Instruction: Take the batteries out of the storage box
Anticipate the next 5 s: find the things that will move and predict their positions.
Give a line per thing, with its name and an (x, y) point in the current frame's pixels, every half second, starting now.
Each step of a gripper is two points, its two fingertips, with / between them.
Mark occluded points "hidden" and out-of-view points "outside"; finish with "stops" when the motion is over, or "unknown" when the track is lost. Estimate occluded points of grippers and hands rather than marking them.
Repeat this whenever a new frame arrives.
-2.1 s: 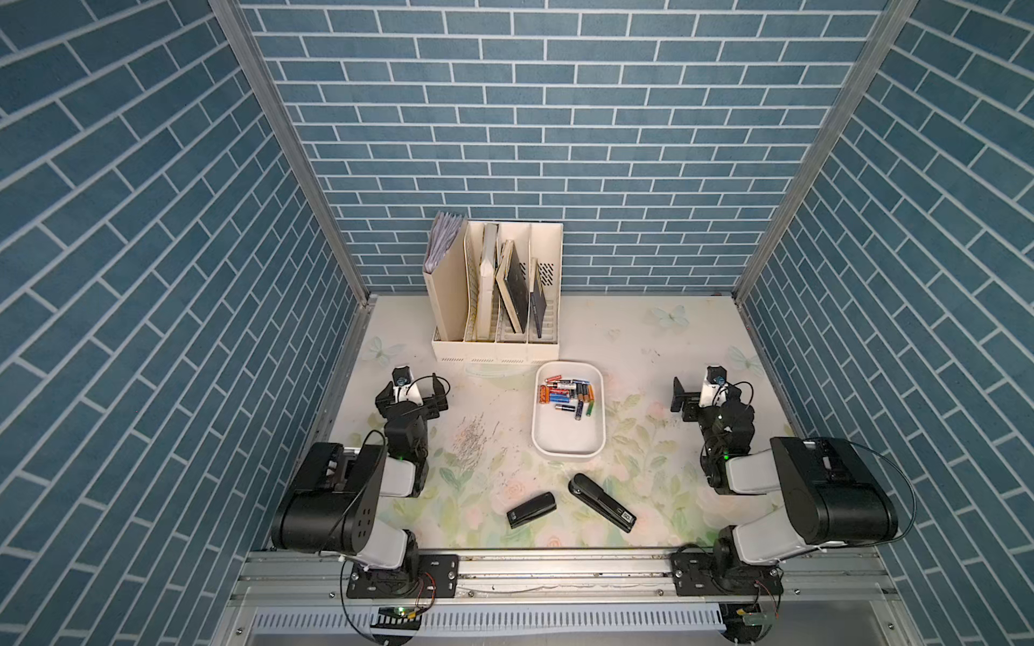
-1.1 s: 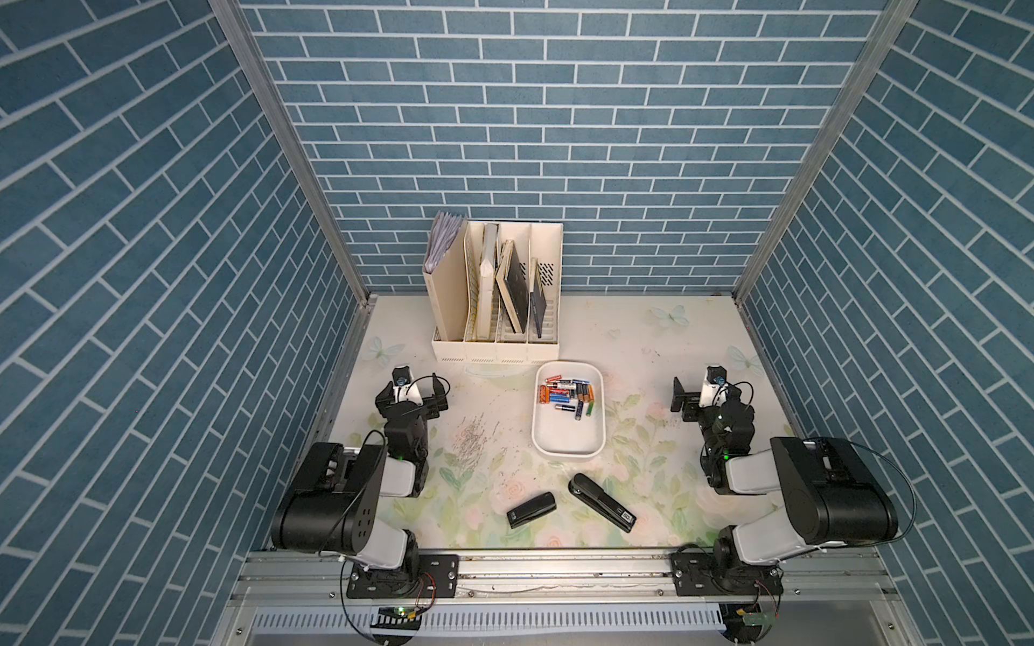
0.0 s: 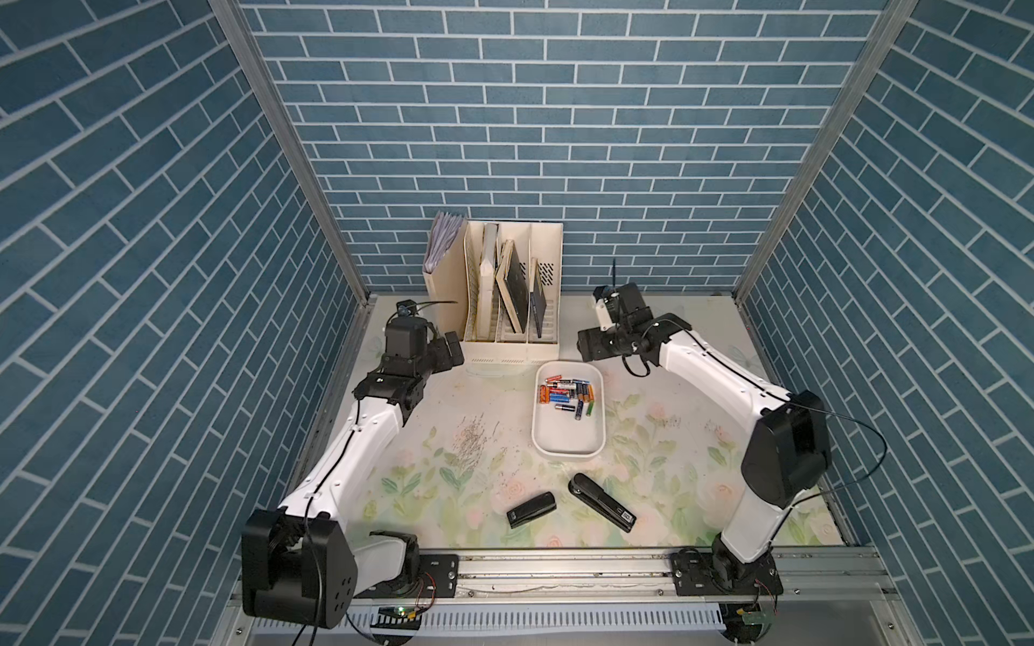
robot's left gripper: (414, 348)/(455, 339) (440, 366)/(479, 357) (445, 372)/(483, 363) (448, 378)/(485, 369) (449, 378)/(486, 369) (451, 383)/(489, 374) (462, 375)/(500, 369) (479, 370)/(517, 367) (488, 375)/(526, 373) stops
robot's right gripper: (579, 344)/(610, 337) (553, 385)/(573, 374) (559, 406)/(571, 398) (559, 411)/(569, 404) (561, 412)/(566, 409) (560, 413)/(564, 410) (576, 384)/(580, 383) (623, 397)/(628, 396) (626, 418)/(631, 417) stops

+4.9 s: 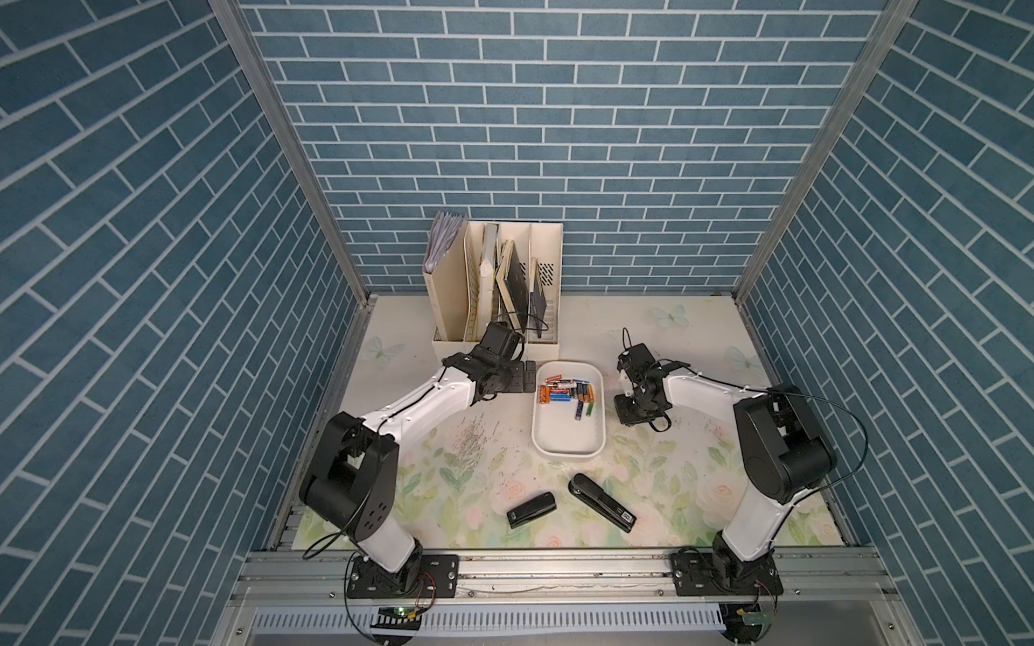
robot's left gripper: (494, 377)/(532, 377) (505, 372)/(544, 373) (532, 380)/(570, 384) (557, 395)/(585, 401) (565, 404)/(583, 408) (570, 408)/(584, 411) (574, 408)/(583, 410) (575, 409)/(581, 410) (575, 409)/(580, 410) (561, 379)/(567, 380) (512, 387)/(518, 387)
robot's right gripper: (624, 419)/(632, 417) (624, 417)/(633, 415) (627, 401)/(636, 400) (637, 397)/(646, 397) (642, 401)/(651, 400) (644, 402)/(653, 401) (645, 402)/(654, 402) (644, 402)/(654, 401) (645, 403)/(654, 402) (634, 382)/(643, 381) (601, 370)/(610, 369)

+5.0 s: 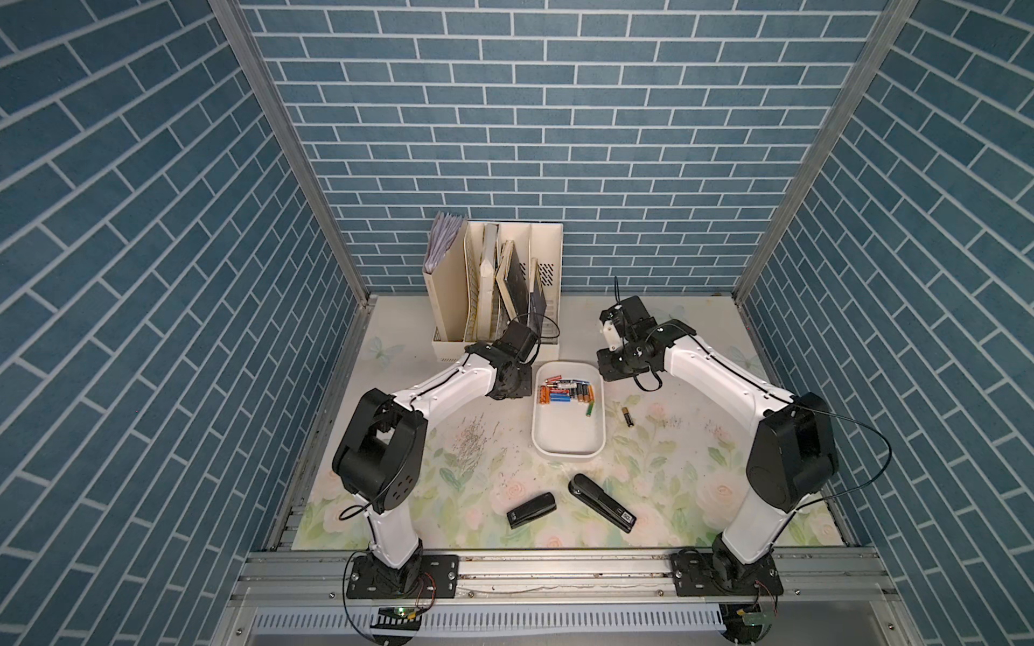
robot's left gripper: (512, 387)/(518, 387) (512, 404)/(518, 404) (513, 409)/(518, 409) (513, 411)/(520, 411) (512, 411)/(523, 411) (512, 404)/(525, 404) (497, 386)/(512, 385) (492, 392)/(507, 390) stops
robot's right gripper: (601, 370)/(610, 369) (592, 378)/(601, 376) (591, 381)/(600, 379) (591, 383)/(600, 381) (591, 385)/(600, 383) (587, 384)/(596, 382) (566, 388)/(577, 381) (556, 386)/(569, 375) stops

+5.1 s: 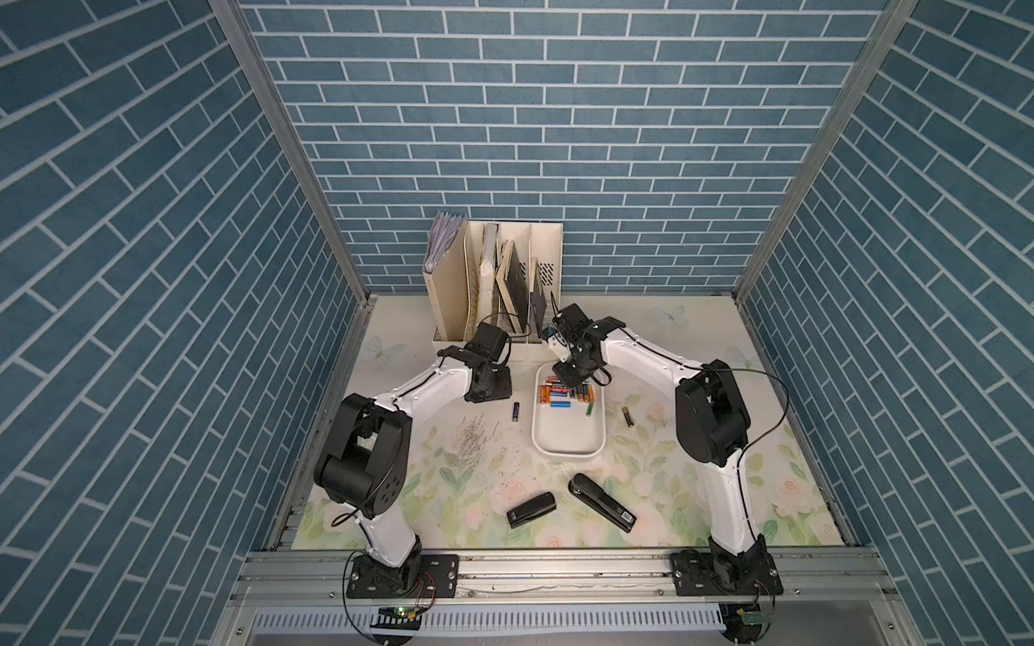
robot's right gripper: (563, 382)/(567, 379) (580, 381)/(585, 379) (620, 398)/(625, 395) (633, 416)/(638, 414) (634, 413)/(639, 411) (634, 418)/(640, 416) (634, 418)/(640, 416) (635, 417)/(641, 416) (635, 417)/(642, 415) (635, 417)/(644, 415) (634, 408)/(643, 406)

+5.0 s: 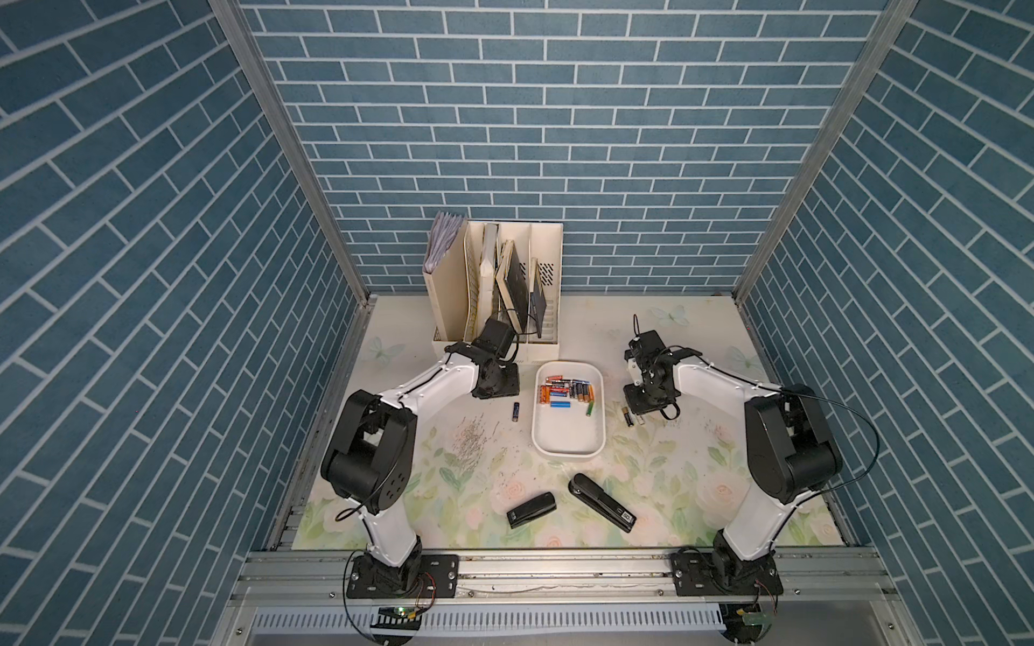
bright blue battery: (561, 404) (561, 404) (561, 404) (561, 404) (560, 405) (559, 406) (559, 407) (559, 405) (557, 396) (529, 392) (502, 390)
robot's left gripper: (499, 390)/(516, 388) (524, 370)/(544, 371) (544, 387)/(569, 393) (550, 395)/(574, 402) (553, 398)/(575, 405) (556, 401)/(571, 406) (559, 405)/(567, 407) (560, 405)/(567, 407) (558, 393)/(565, 395) (540, 375)/(547, 376) (503, 388)/(510, 388)
robot's right gripper: (634, 408)/(643, 406) (633, 392)/(643, 390) (637, 394)/(647, 391) (638, 393)/(648, 391) (640, 392)/(650, 390) (643, 394)/(653, 392) (644, 395)/(654, 393) (641, 394)/(651, 392) (626, 380)/(636, 378) (602, 375)/(612, 373) (589, 374)/(598, 372)

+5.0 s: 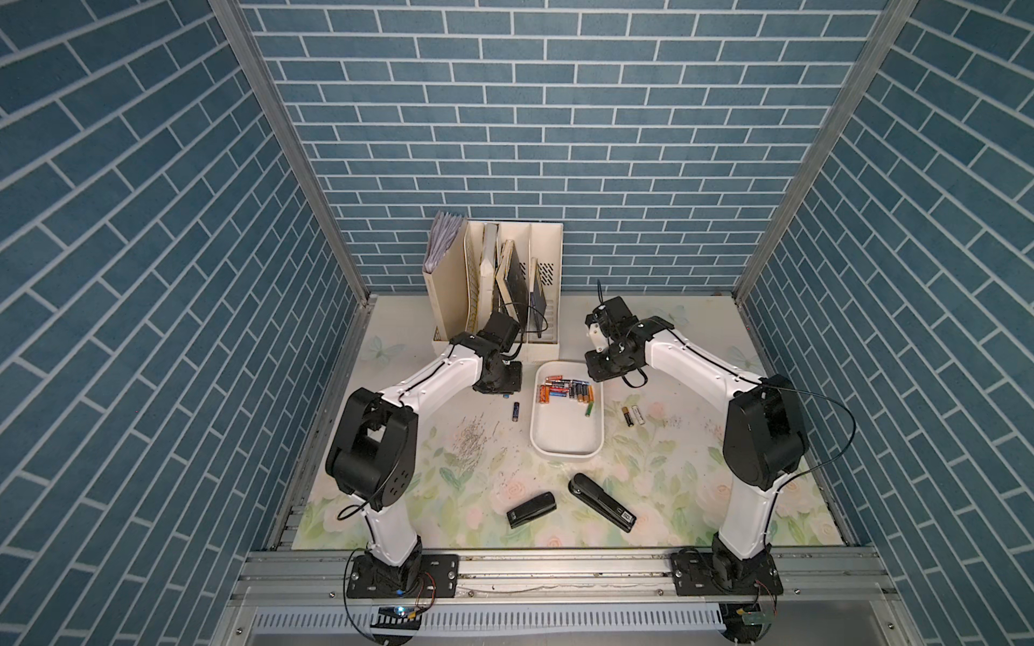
bright blue battery: (502, 389) (500, 400) (502, 406) stops
robot's left gripper: (505, 387)/(512, 387) (499, 398)/(506, 398) (501, 402)/(509, 402) (502, 409)/(508, 409) (500, 410)/(511, 409) (500, 409)/(512, 409) (499, 401)/(513, 401) stops
robot's right gripper: (589, 374)/(599, 371) (590, 376)/(599, 373) (590, 376)/(599, 373) (590, 376)/(600, 374) (591, 377)/(600, 374) (590, 377)/(600, 375) (569, 384)/(578, 381) (546, 388)/(555, 385) (547, 394)/(556, 390) stops

